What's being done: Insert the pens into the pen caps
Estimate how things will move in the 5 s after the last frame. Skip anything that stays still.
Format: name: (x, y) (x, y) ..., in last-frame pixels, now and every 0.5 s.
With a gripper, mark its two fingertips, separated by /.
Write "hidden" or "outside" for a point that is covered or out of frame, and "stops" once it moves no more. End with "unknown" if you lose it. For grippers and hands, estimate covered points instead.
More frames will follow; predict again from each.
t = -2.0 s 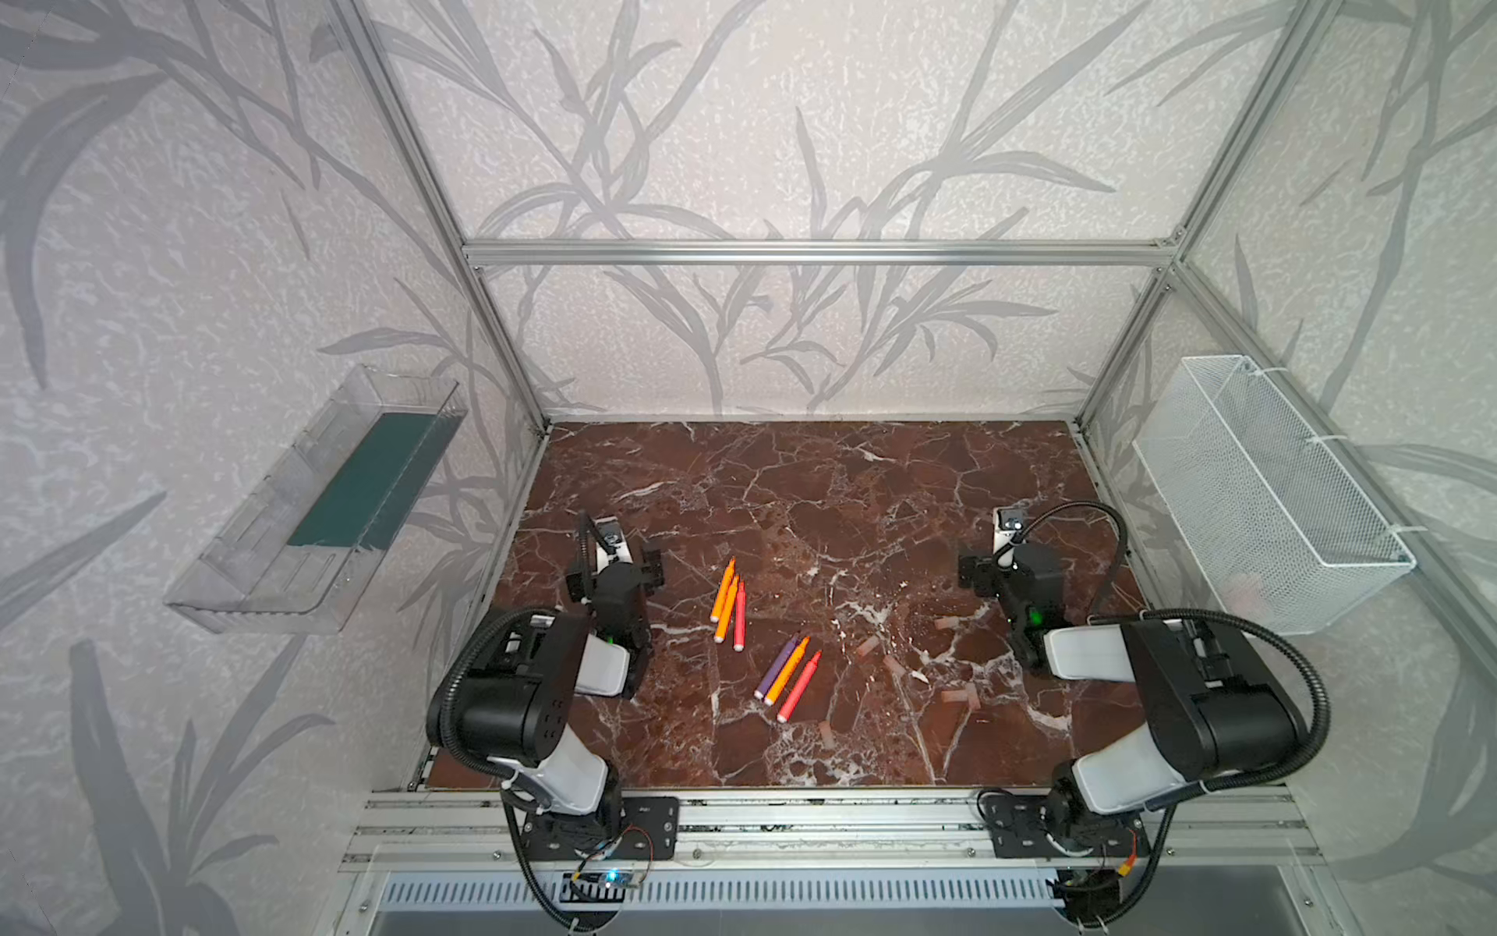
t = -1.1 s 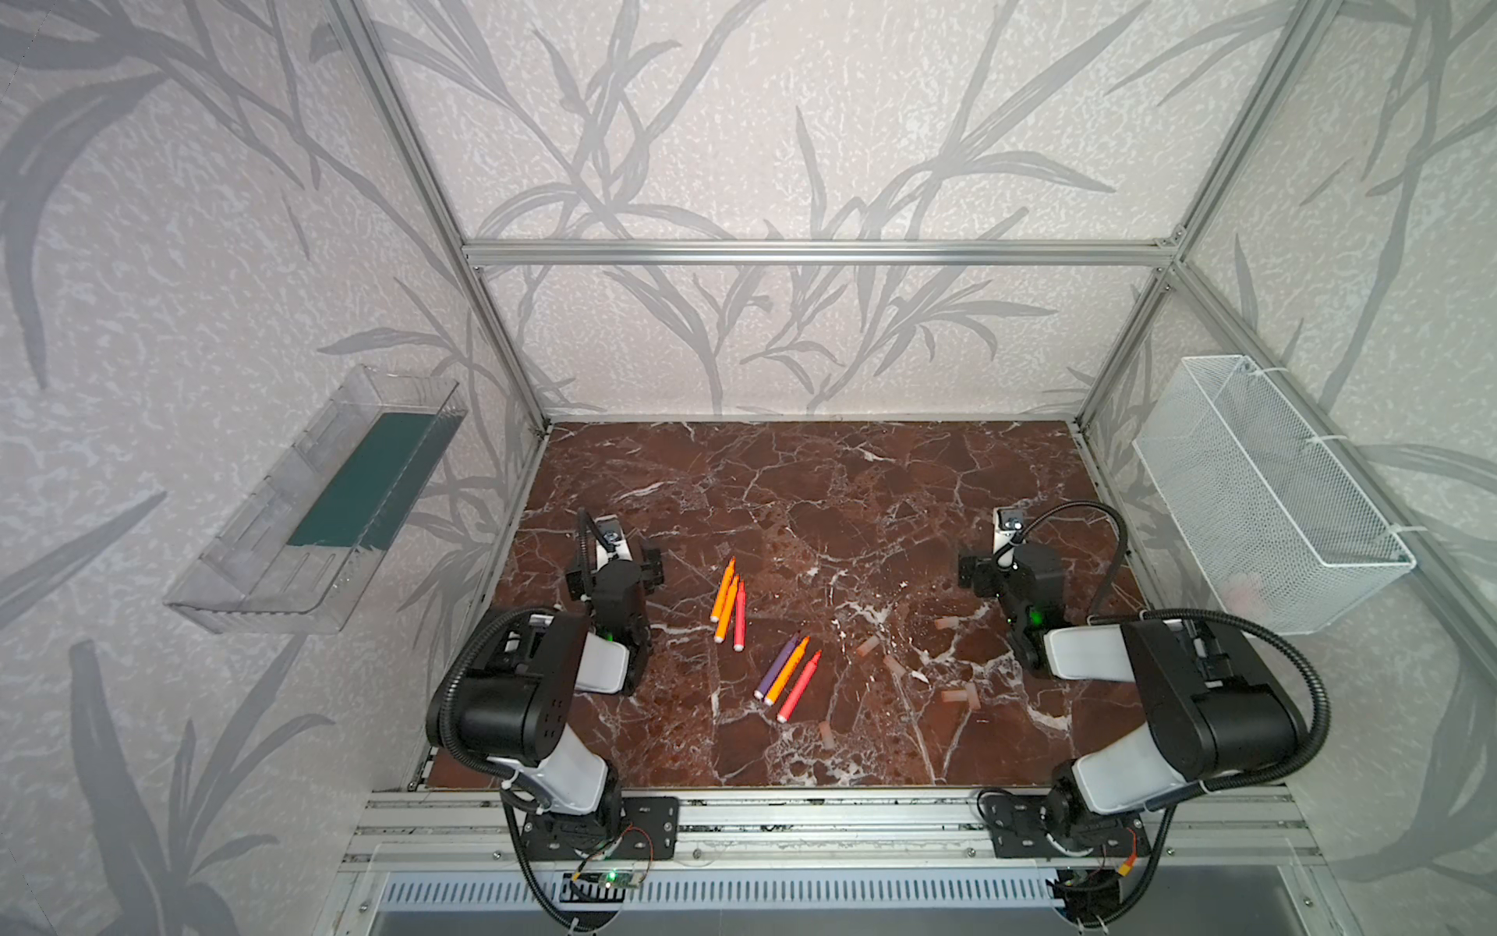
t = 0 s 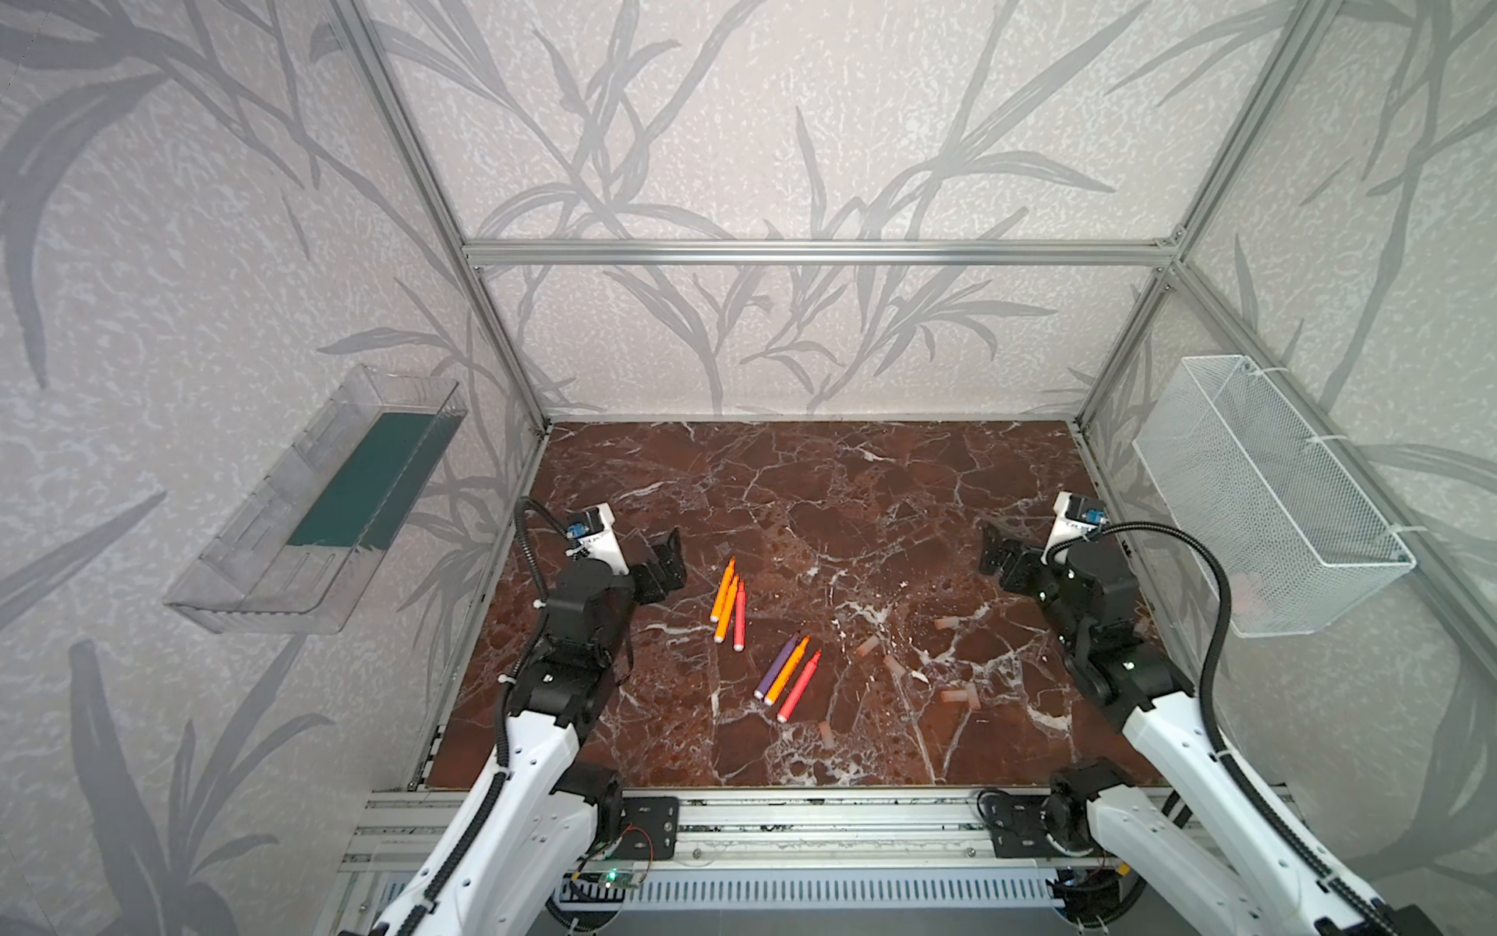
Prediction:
pink highlighter pen: (800, 686) (800, 686) (800, 686) (800, 686) hidden hidden hidden (821, 639) (832, 598) (841, 607) (842, 612)
left gripper: (653, 545)/(676, 531) (671, 583)/(702, 576) (760, 681)/(786, 688) (775, 695)/(805, 705) (780, 697)/(806, 709) (786, 693)/(804, 702) (798, 673)/(814, 680) (809, 653)/(823, 658) (819, 614)/(832, 620) (825, 622)/(837, 630) (826, 625)/(838, 634)
right gripper: (985, 526)/(1010, 543) (950, 576)/(980, 585) (961, 578)/(989, 585) (970, 585)/(996, 595) (968, 588)/(996, 597) (965, 590)/(993, 598) (949, 592)/(977, 604) (933, 594)/(961, 611) (897, 604)/(925, 612) (863, 602)/(887, 598) (845, 605)/(868, 593)

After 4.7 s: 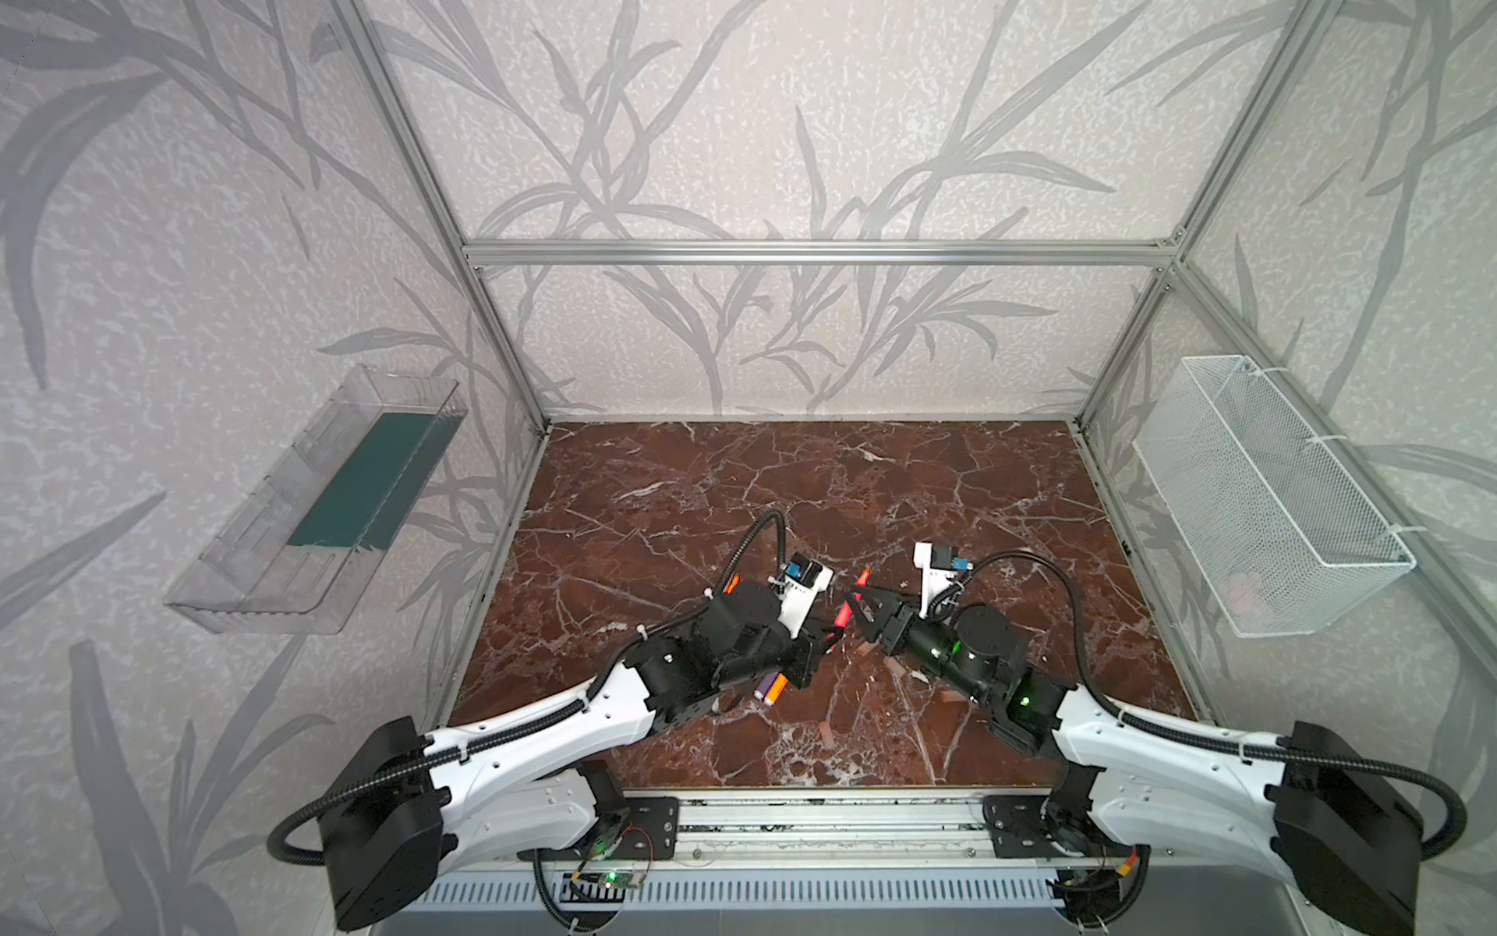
pink highlighter pen: (844, 611) (841, 613) (837, 614) (820, 606) (784, 581) (746, 574) (730, 576) stops
left gripper: (828, 625)/(840, 634) (825, 625)/(837, 634) (823, 625)/(834, 634) (807, 616)/(821, 624) (774, 594)/(791, 598) (736, 588)/(758, 590) (721, 590)/(744, 592) stops
right gripper: (849, 601)/(872, 592) (843, 607)/(864, 594) (837, 612)/(856, 596) (833, 610)/(854, 598) (833, 597)/(861, 600) (841, 657)/(866, 666) (844, 738)/(864, 741) (827, 754)/(847, 747) (816, 744)/(837, 734) (816, 737)/(835, 728) (823, 730)/(840, 724)

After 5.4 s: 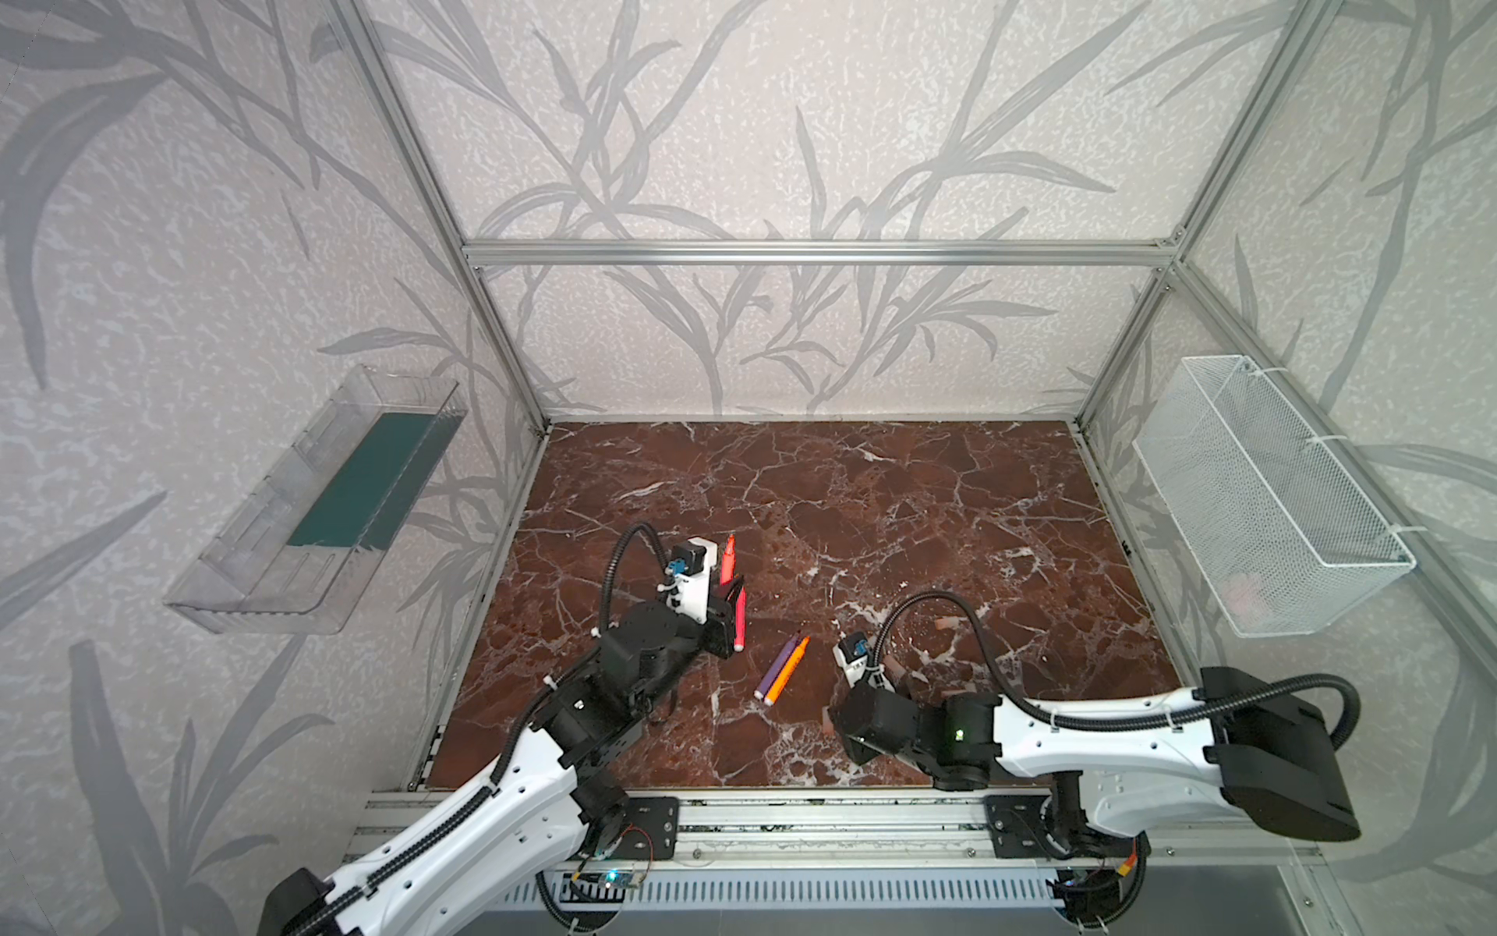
pink highlighter pen: (725, 576) (725, 576) (725, 576) (723, 576) (754, 598) (802, 631) (829, 644) stops
translucent pen cap: (826, 735) hidden hidden hidden (884, 622) (888, 605) (876, 593) (857, 591) (851, 583) stops
left gripper: (716, 590)/(739, 592) (716, 590)/(739, 592) (716, 590)/(739, 592) (713, 590)/(737, 592) (748, 607)/(768, 610) (797, 639)/(816, 647) (823, 653)/(842, 662) stops
right gripper: (833, 721)/(851, 721) (812, 730)/(830, 723) (793, 728)/(807, 723) (795, 728)/(807, 723) (855, 667)/(863, 661) (886, 609)/(893, 602) (873, 598)/(880, 590) (854, 596)/(861, 587) (849, 587)/(856, 578) stops

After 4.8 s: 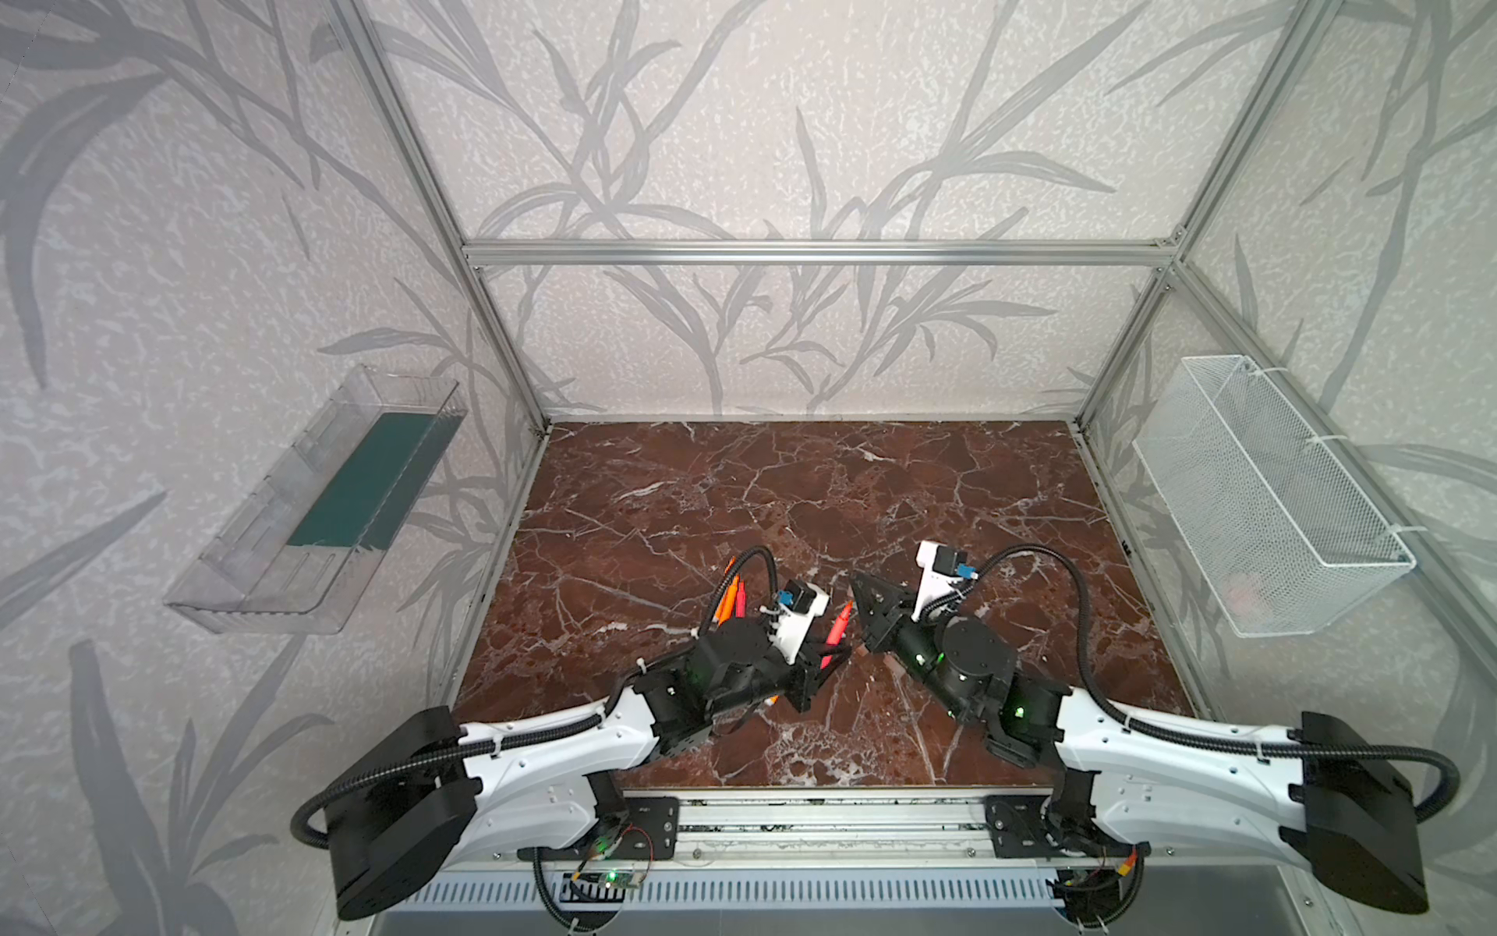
pink highlighter pen: (835, 636) (835, 634) (835, 639) (830, 646) (828, 632) (823, 641) (821, 641) (821, 641) (812, 636) (802, 632) (793, 627)
translucent pen cap: (849, 578) (844, 583) (844, 592) (842, 599) (842, 592) (842, 604) (837, 606) (837, 606) hidden hidden hidden
left gripper: (828, 646)/(847, 653) (828, 643)/(847, 651) (830, 646)/(849, 653) (828, 651)/(847, 660) (828, 639)/(847, 646) (821, 648)/(840, 655) (819, 651)/(837, 655) (819, 651)/(837, 655) (809, 645)/(826, 651) (798, 640)/(816, 646) (788, 634)/(805, 641)
right gripper: (847, 583)/(854, 573) (842, 587)/(849, 578) (842, 594)/(849, 587) (842, 604)/(849, 594) (847, 615)/(861, 604) (842, 608)/(854, 599) (831, 608)/(845, 595) (828, 601)/(842, 592) (820, 600)/(834, 589) (812, 598)/(826, 586) (805, 597)/(819, 583)

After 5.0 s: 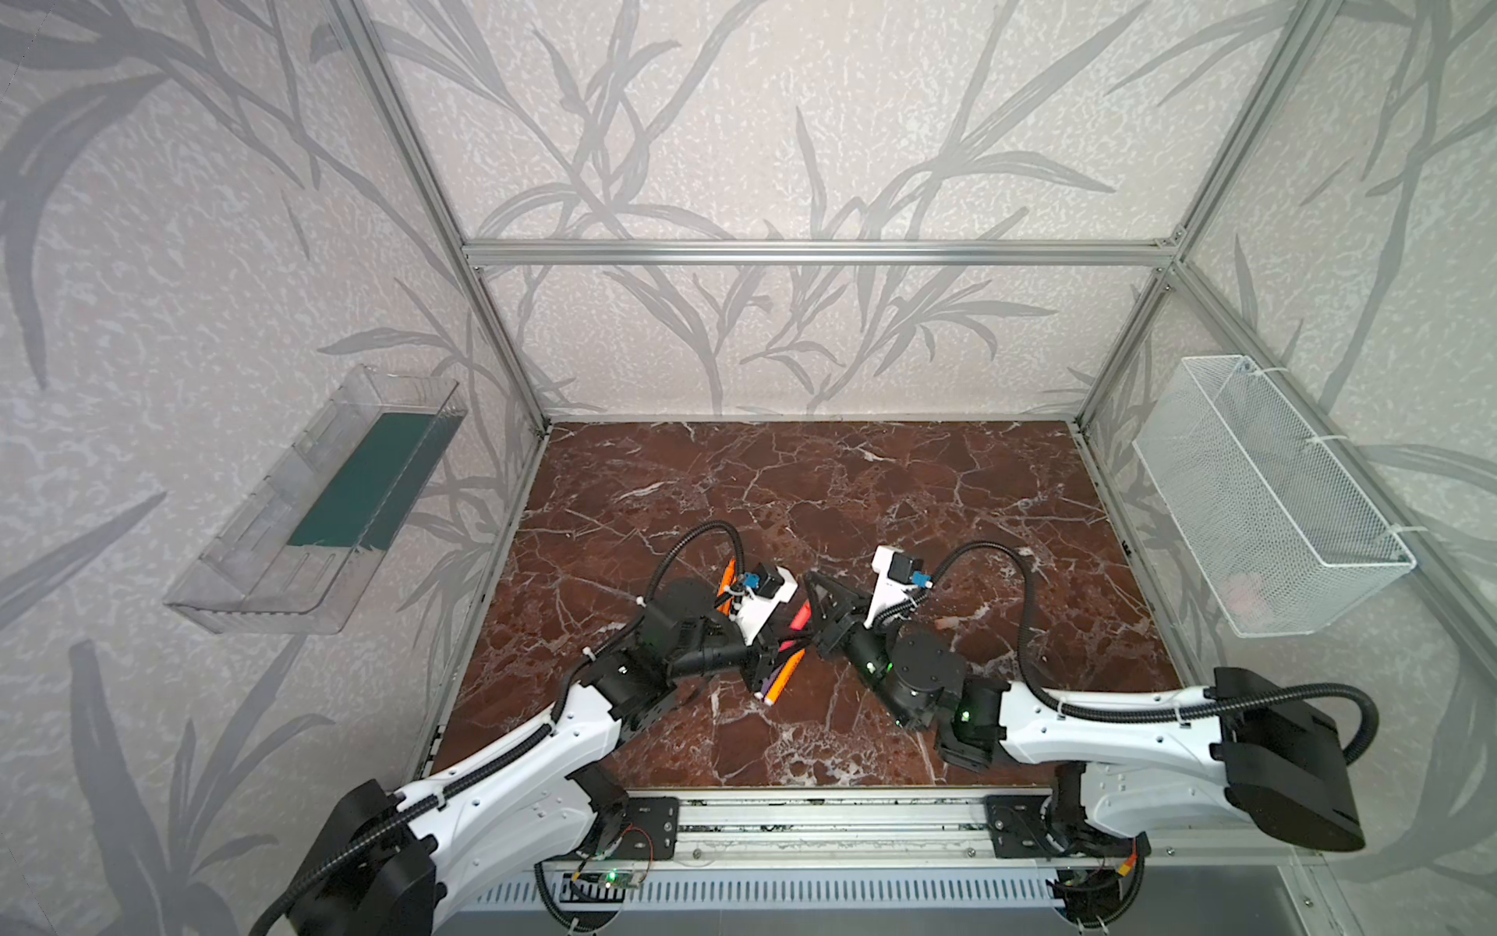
pink highlighter pen: (793, 627) (789, 629) (790, 638) (789, 636) (784, 619) (779, 601) (813, 604) (862, 600) (904, 589) stops
translucent pen cap: hidden hidden hidden hidden hidden (791, 569) (827, 569) (849, 569) hidden hidden hidden
left gripper: (788, 634)/(805, 641) (784, 636)/(800, 643) (785, 645)/(801, 652) (783, 644)/(799, 652) (775, 629)/(791, 637) (767, 613)/(784, 622) (773, 606)/(798, 603) (771, 595)/(802, 586) (760, 583)/(791, 576) (757, 588)/(787, 583) (765, 627)/(795, 631)
right gripper: (805, 597)/(819, 583) (800, 599)/(812, 585) (801, 609)/(813, 596) (798, 614)/(810, 603) (787, 611)/(802, 601) (777, 608)/(793, 599) (806, 592)/(825, 592) (855, 580)/(874, 584) (902, 573)/(918, 575) (903, 567)/(920, 569) (916, 561)/(937, 558)

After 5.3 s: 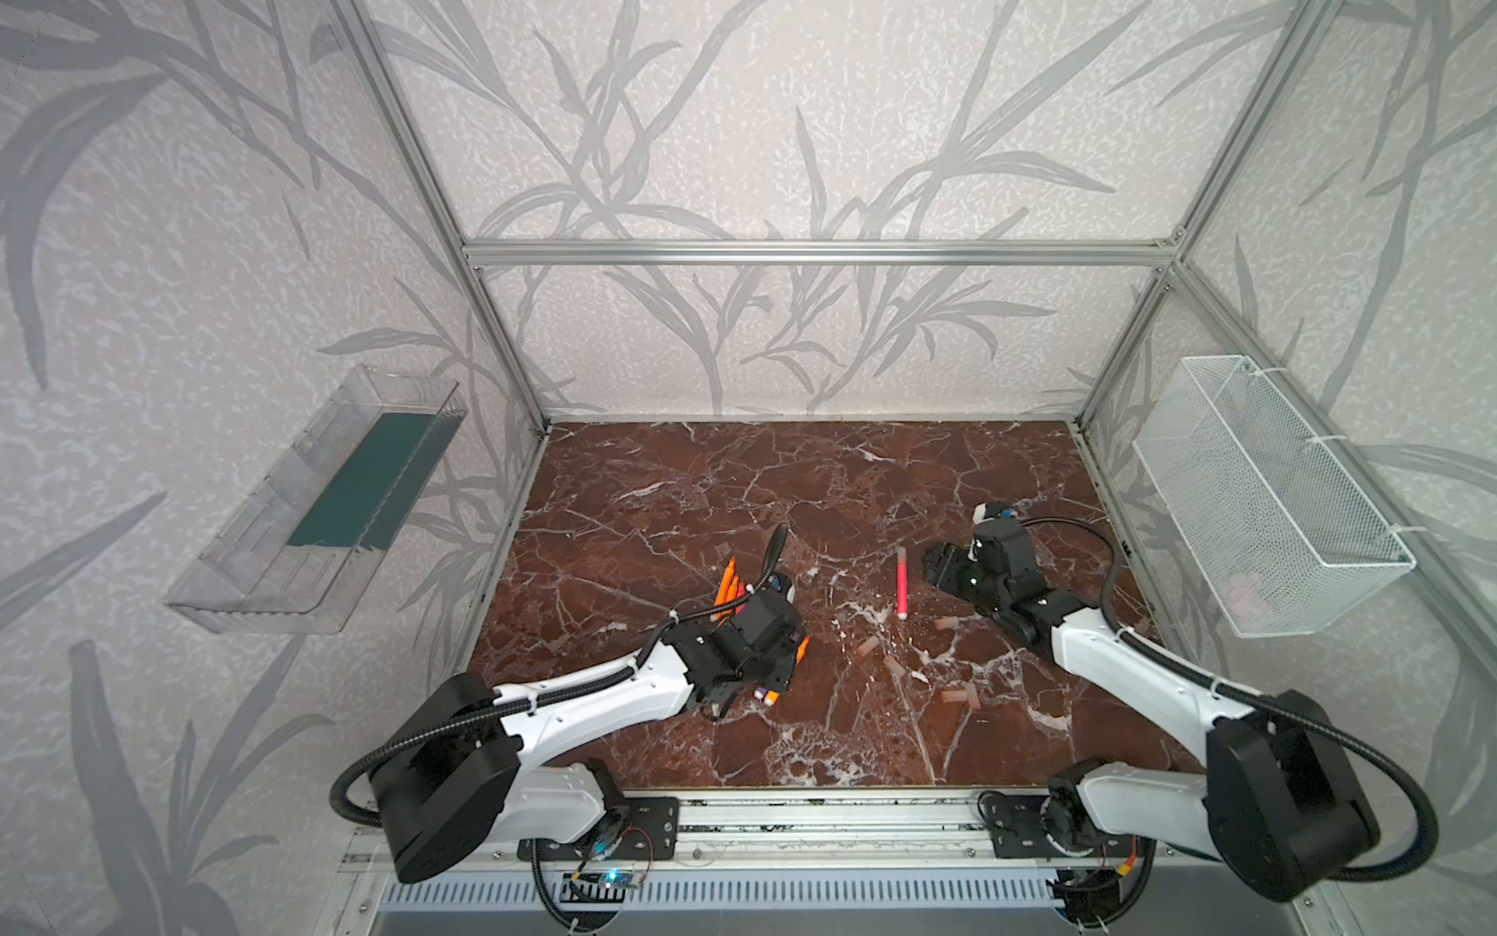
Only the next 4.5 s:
orange highlighter pen: (788, 672) hidden hidden hidden hidden (837, 576) (843, 594) (850, 599) stops
left gripper: (770, 651)/(800, 660) (768, 666)/(797, 677) (768, 676)/(794, 687) (772, 680)/(790, 688) (791, 666)/(805, 673) (819, 612)/(833, 619) (827, 611)/(839, 620) stops
right gripper: (924, 557)/(947, 552) (941, 571)/(966, 571) (947, 579)/(973, 582) (944, 580)/(969, 584) (922, 589)/(949, 594) (890, 599)/(920, 601) (851, 607)/(881, 599) (844, 602)/(871, 591) (848, 595)/(870, 582) (847, 589)/(866, 578)

